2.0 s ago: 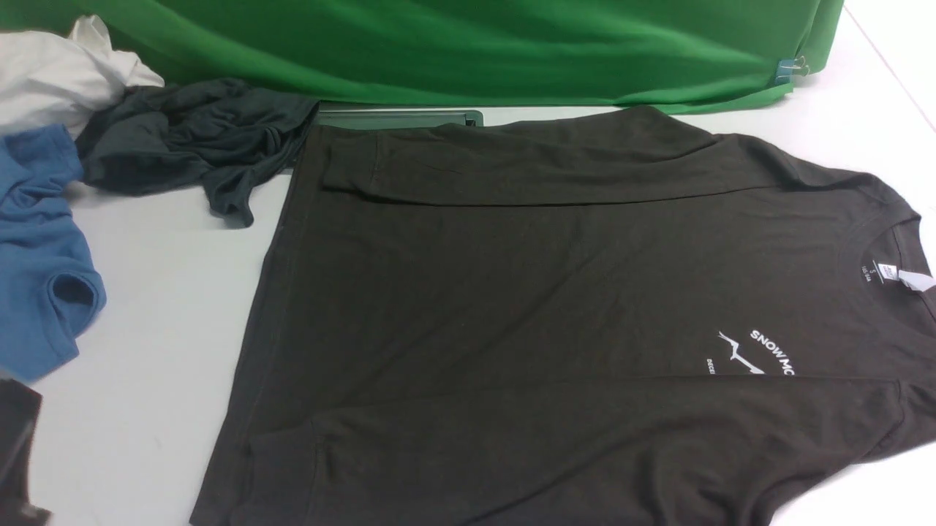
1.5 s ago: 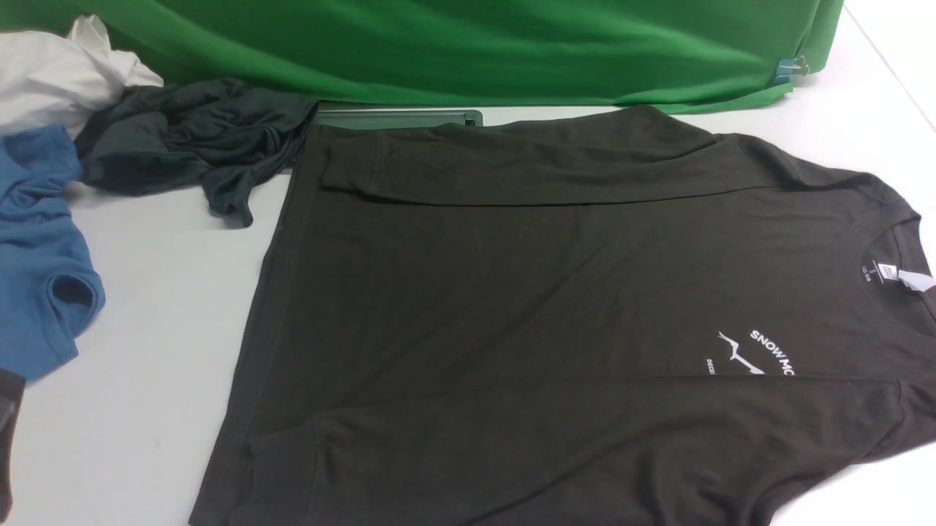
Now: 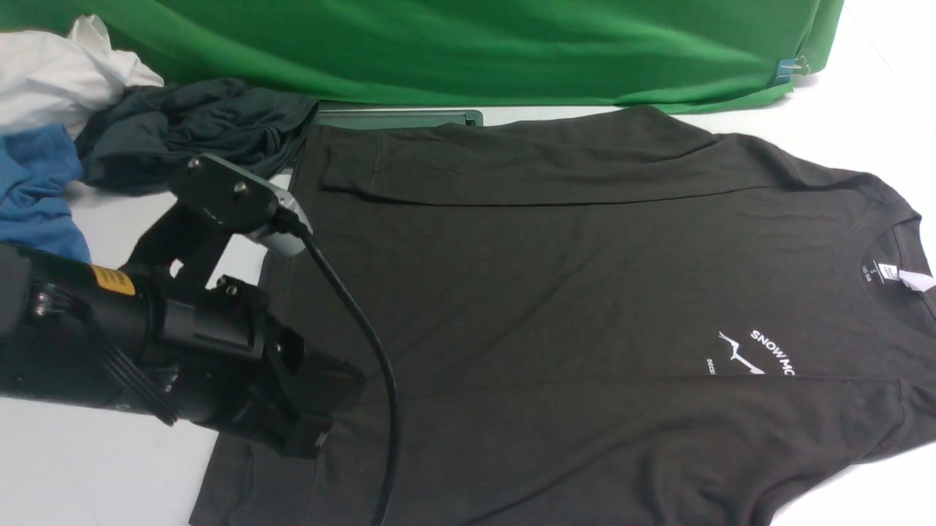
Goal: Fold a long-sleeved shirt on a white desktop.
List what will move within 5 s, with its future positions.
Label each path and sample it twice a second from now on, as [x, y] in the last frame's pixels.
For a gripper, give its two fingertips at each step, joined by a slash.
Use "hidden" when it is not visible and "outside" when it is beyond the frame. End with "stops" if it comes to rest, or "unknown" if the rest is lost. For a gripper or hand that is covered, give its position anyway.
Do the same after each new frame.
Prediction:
robot's left gripper: [347, 384]/[349, 385] [314, 403]/[316, 405] [266, 417]/[271, 420] [262, 415]/[286, 440] [277, 443]/[283, 450] [272, 396]/[275, 399] [258, 379]/[261, 382] [258, 379]/[261, 382] [258, 378]/[261, 381] [262, 349]/[265, 352] [287, 240]/[290, 243]
robot's right gripper: outside outside outside outside outside [832, 423]/[857, 390] [652, 376]/[669, 323] [598, 383]/[599, 335] [600, 393]/[599, 383] [619, 347]/[620, 345] [607, 303]/[607, 301]

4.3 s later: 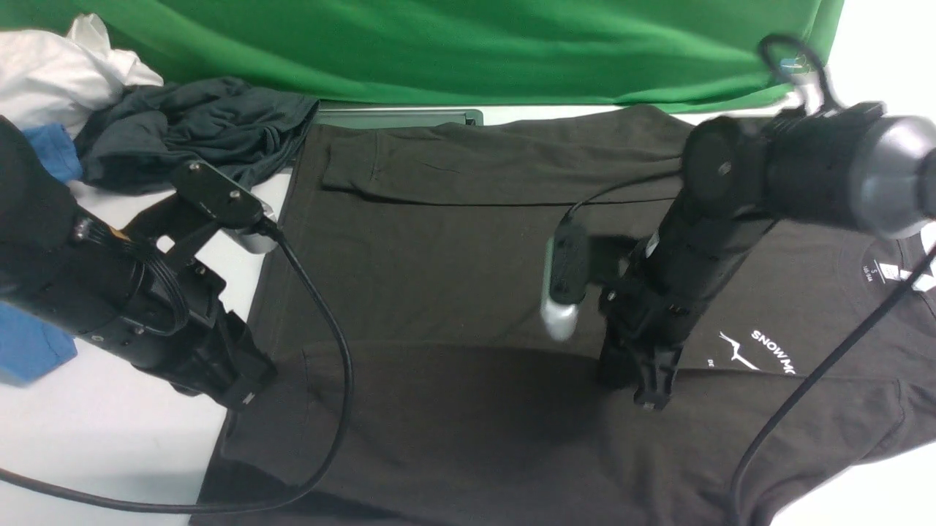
robot's left gripper: [259, 371]/[262, 374] [272, 270]/[275, 273] [293, 227]/[296, 229] [284, 231]/[297, 243] [321, 200]/[326, 206] [347, 159]/[358, 191] [354, 161]/[359, 191] [356, 171]/[356, 174] [338, 193]/[339, 196] [333, 220]/[334, 223] [314, 272]/[322, 310]
robot's right gripper: [607, 381]/[607, 379] [612, 318]/[612, 317] [598, 288]/[598, 286] [610, 277]/[630, 246] [762, 200]/[786, 174] [881, 232]/[911, 200] [880, 225]/[910, 193] [879, 218]/[907, 190] [876, 217]/[903, 189] [878, 235]/[906, 205] [879, 245]/[907, 215]

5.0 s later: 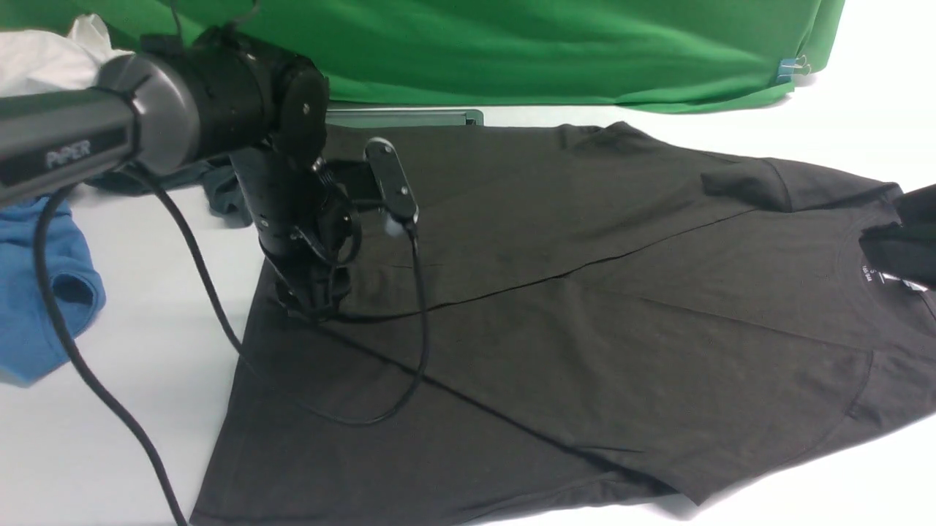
dark long-sleeved shirt: [566, 321] [566, 321] [566, 321] [566, 321] [569, 322] [571, 324] [574, 324] [583, 335] [597, 352] [605, 338] [601, 302]
robot's left gripper: [314, 272]/[322, 310] [319, 430]/[317, 456] [248, 500]/outside [230, 498]/[227, 512] [219, 471]/[220, 477] [224, 458]/[226, 463] [237, 444]/[239, 449] [241, 439]/[242, 444] [242, 504]/[244, 509] [260, 382]/[263, 386] [263, 244]/[267, 246]
robot's right gripper: [879, 245]/[907, 215] [893, 269]/[921, 239] [892, 267]/[920, 237] [891, 265]/[920, 235] [843, 282]/[868, 248] [793, 375]/[809, 318] [844, 483]/[843, 420] [832, 441]/[828, 417] [913, 468]/[912, 462] [897, 399]/[898, 393] [826, 282]/[828, 278]

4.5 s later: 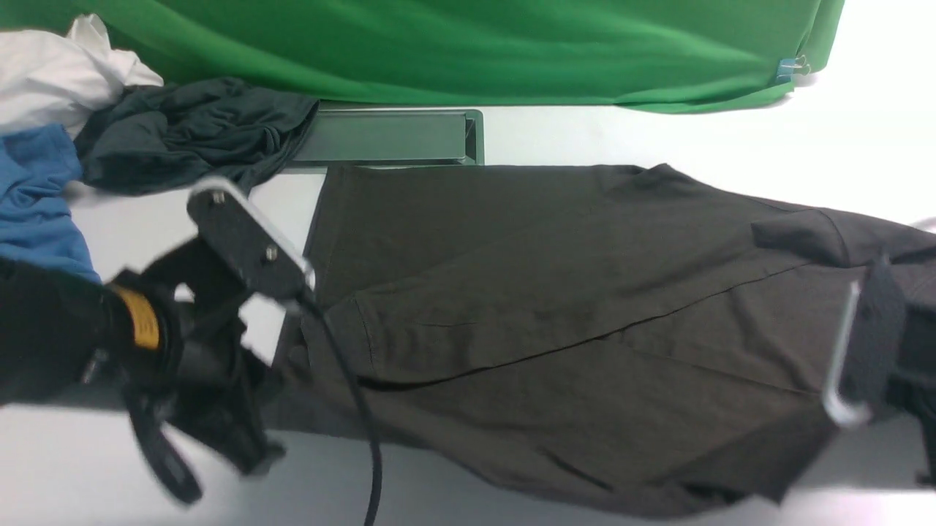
dark long-sleeved shirt: [605, 338] [601, 302] [597, 267] [592, 232] stops
robot's left gripper: [260, 382]/[263, 386] [263, 244]/[267, 246] [279, 149]/[283, 151] [314, 133]/[317, 135] [311, 100]/[338, 117] [421, 180]/[422, 181] [424, 278]/[425, 279] [414, 251]/[416, 251] [407, 279]/[408, 280] [405, 279]/[406, 280] [406, 248]/[407, 249]
robot's right gripper: [897, 399]/[898, 393] [826, 282]/[828, 278] [820, 208]/[823, 205] [801, 169]/[803, 166] [776, 140]/[818, 111] [657, 225]/[659, 224] [635, 184]/[637, 183] [718, 67]/[729, 64] [616, 187]/[618, 186] [679, 102]/[684, 100] [816, 183]/[826, 181]

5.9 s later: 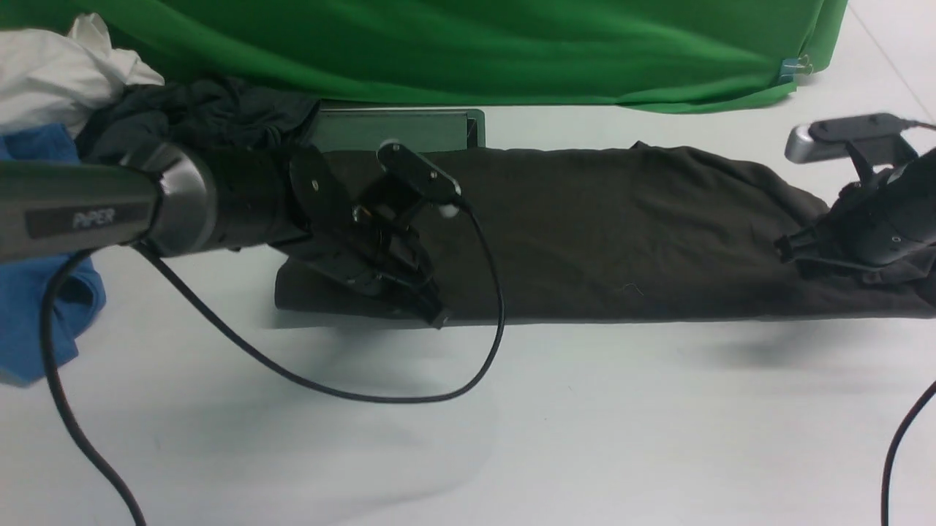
dark long-sleeved shirt: [594, 237] [594, 237] [594, 237] [594, 237] [594, 237] [637, 242] [709, 251] [659, 239] [632, 240] [624, 243] [621, 246]
robot's left gripper: [430, 291]/[431, 292] [417, 291]/[418, 293] [412, 282]/[413, 283] [426, 123]/[427, 125] [345, 41]/[348, 43] [280, 136]/[283, 138] [258, 128]/[261, 130] [253, 128]/[256, 131] [252, 128]/[255, 131] [252, 128]/[255, 131] [255, 137]/[257, 139]
robot's right gripper: [802, 267]/[804, 266] [869, 181]/[873, 180] [932, 176]/outside [918, 248]/outside [907, 259]/outside outside outside [757, 22]/[766, 23] [593, 83]/[601, 83] [533, 130]/[541, 131] [500, 62]/[533, 71]

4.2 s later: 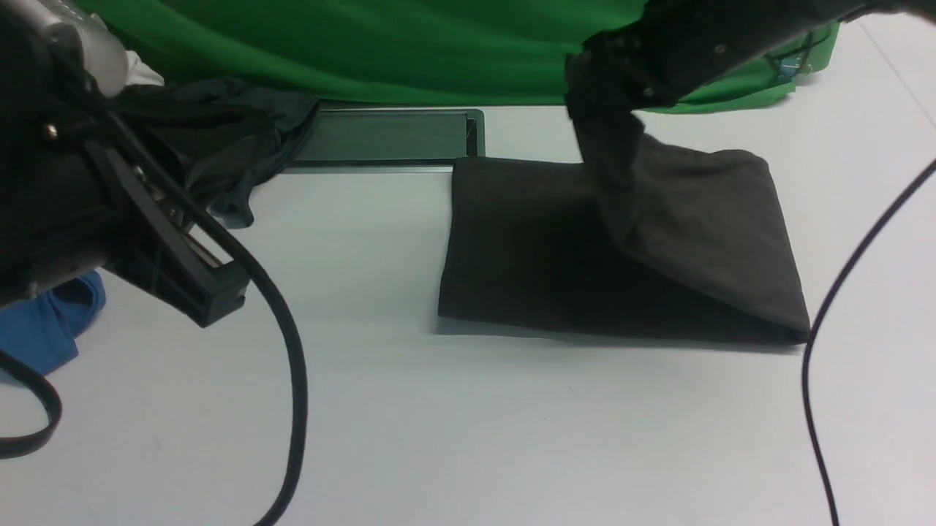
dark long-sleeved shirt: [626, 241] [623, 244] [619, 248] [617, 250] [617, 250] [610, 248] [592, 244] [582, 244] stops
robot's left gripper: [252, 128]/[255, 131] [252, 129]/[255, 131] [286, 159]/[288, 161] [493, 189]/[495, 190] [464, 276]/[465, 277] [443, 270]/[445, 271] [404, 176]/[405, 178] [198, 148]/[201, 150] [90, 239]/[93, 241] stops
robot's right gripper: [571, 107]/[578, 107] [503, 122]/[526, 126] [614, 50]/[633, 49] [784, 192]/[787, 192] [752, 217]/[772, 217] [714, 210]/[734, 209] [657, 194]/[677, 190] [729, 102]/[748, 98] outside outside outside

